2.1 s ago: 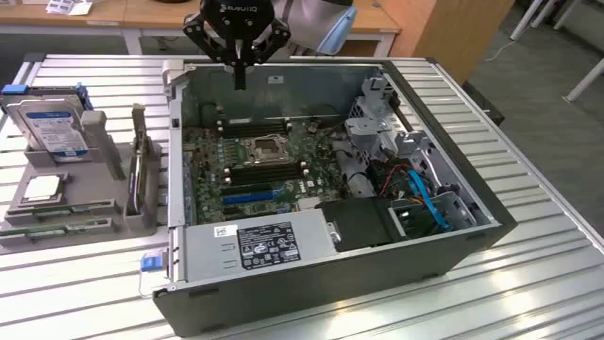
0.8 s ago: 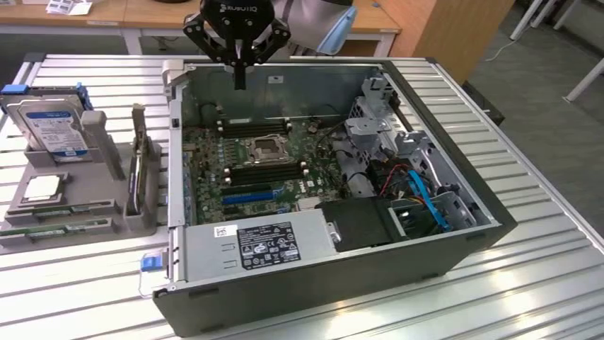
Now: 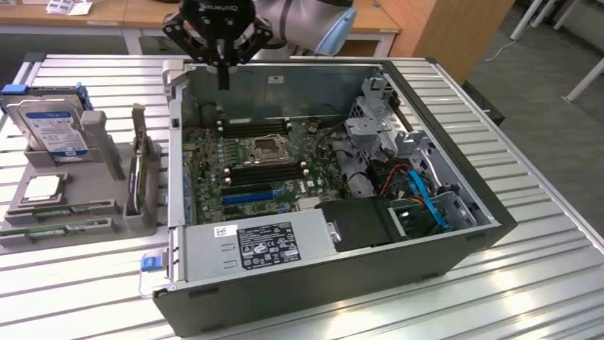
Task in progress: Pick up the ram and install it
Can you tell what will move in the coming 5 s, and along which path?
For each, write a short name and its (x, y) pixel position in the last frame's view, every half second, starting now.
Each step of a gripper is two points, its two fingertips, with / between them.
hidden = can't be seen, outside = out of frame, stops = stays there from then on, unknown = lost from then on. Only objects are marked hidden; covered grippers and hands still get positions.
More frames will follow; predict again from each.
gripper: (222, 85)/(222, 85) (206, 85)/(205, 85) (188, 86)/(188, 86) (170, 86)/(170, 86) (152, 87)/(152, 87) (134, 87)/(134, 87) (115, 88)/(115, 88) (95, 89)/(95, 89) (75, 89)/(75, 89) (54, 90)/(54, 90) (43, 90)/(43, 90)

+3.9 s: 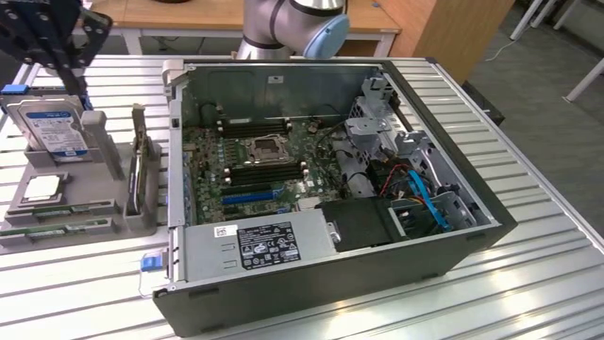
gripper: (79, 89)/(79, 89) (58, 90)/(58, 90) (43, 90)/(43, 90) (42, 90)/(42, 90) (40, 90)/(40, 90) stops

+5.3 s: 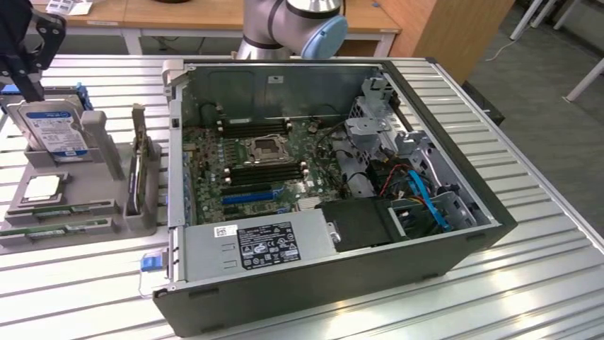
gripper: (39, 96)/(39, 96) (40, 99)/(40, 99) (42, 103)/(41, 103) (43, 106)/(43, 106) (44, 110)/(44, 110) (45, 114)/(45, 114) (47, 118)/(46, 118) (47, 122)/(47, 122) (48, 126)/(48, 126) (48, 130)/(48, 130) (48, 134)/(48, 134)

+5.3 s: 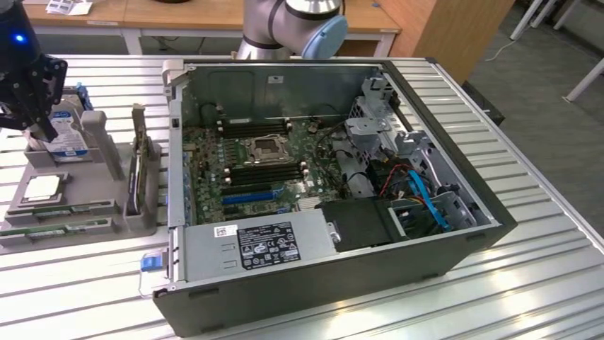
gripper: (48, 136)/(48, 136) (47, 141)/(47, 141) (47, 143)/(47, 143) (46, 144)/(46, 144) (47, 146)/(47, 146) (47, 148)/(47, 148) (48, 150)/(48, 150) (47, 152)/(47, 152) (43, 164)/(43, 164) (42, 171)/(42, 171) (42, 172)/(42, 172)

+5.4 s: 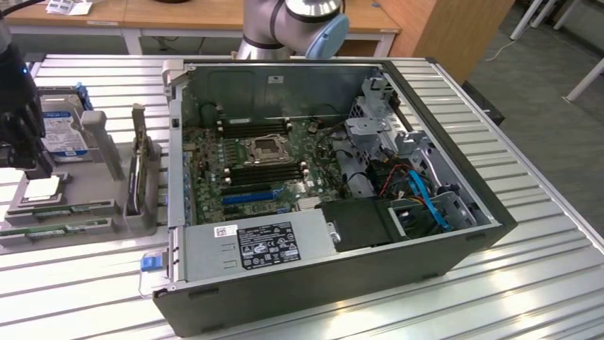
gripper: (43, 174)/(42, 174) (44, 179)/(44, 179) (46, 183)/(46, 184) (47, 187)/(47, 187) (48, 189)/(47, 190) (49, 187)/(46, 194) (49, 185)/(46, 195) (48, 187)/(45, 197) (50, 187)/(47, 197) (51, 189)/(48, 199) (53, 194)/(50, 204)

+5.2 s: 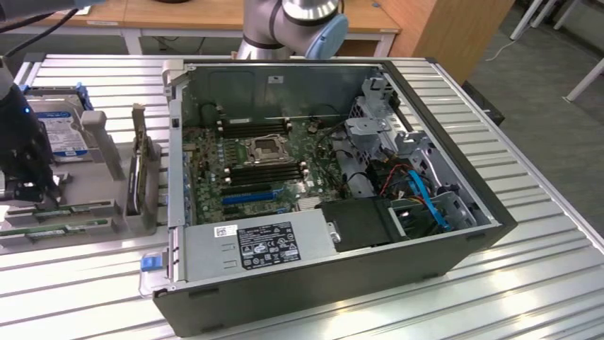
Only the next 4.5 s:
gripper: (53, 197)/(50, 207) (47, 207)/(43, 218) (44, 211)/(40, 222) (43, 211)/(39, 222) (43, 209)/(39, 219) (43, 209)/(39, 219) (32, 210)/(28, 220) (33, 211)/(29, 222) (39, 214)/(35, 225) (40, 215)/(36, 226)

